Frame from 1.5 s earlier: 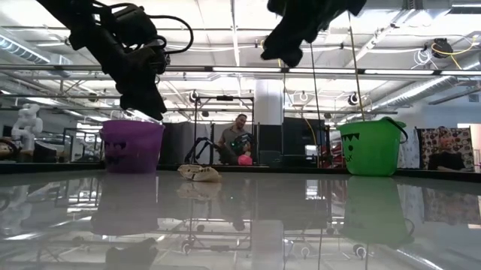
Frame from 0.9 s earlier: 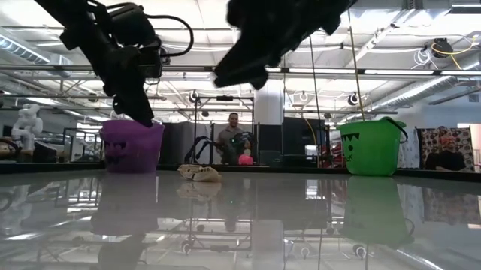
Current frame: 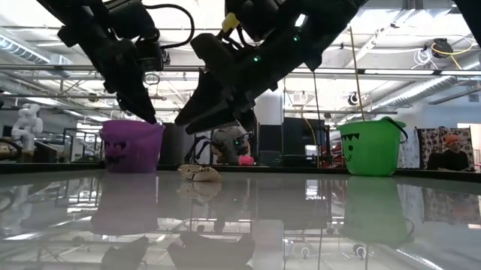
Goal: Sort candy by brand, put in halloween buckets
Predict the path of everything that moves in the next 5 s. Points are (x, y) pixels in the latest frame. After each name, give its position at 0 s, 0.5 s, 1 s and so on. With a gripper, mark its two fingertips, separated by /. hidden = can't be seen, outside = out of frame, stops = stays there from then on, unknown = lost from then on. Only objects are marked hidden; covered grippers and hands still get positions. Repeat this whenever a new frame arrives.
beige candy packet: (199, 173) (199, 171) (198, 168) (236, 136) (275, 105) (313, 73) (360, 101) (376, 115) hidden hidden hidden
robot's left gripper: (154, 123)/(152, 115) (154, 124)/(153, 116) (154, 124)/(153, 116) (154, 123)/(153, 115) (167, 114)/(167, 105) (169, 113)/(169, 104) (172, 110)/(172, 101) (187, 96)/(189, 83) (199, 74)/(201, 60) (200, 38)/(202, 22) (151, 26)/(153, 14)
robot's right gripper: (176, 126)/(185, 133) (193, 145)/(202, 150) (206, 180)/(215, 179) (211, 186)/(218, 185) (226, 137)/(227, 138) (318, 75)/(318, 75) (372, 94)/(372, 94) (379, 108)/(379, 108) (369, 109)/(373, 107) (322, 49)/(323, 54) (335, 22)/(335, 22)

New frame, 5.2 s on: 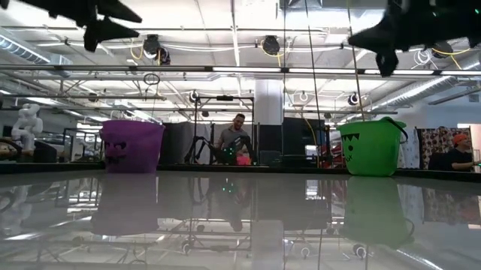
robot's left gripper: (142, 35)/(144, 21) (130, 38)/(129, 20) (131, 45)/(127, 27) (134, 88)/(131, 74) stops
robot's right gripper: (345, 40)/(345, 40) (361, 63)/(361, 63) (365, 66)/(365, 66) (364, 73)/(364, 73) stops

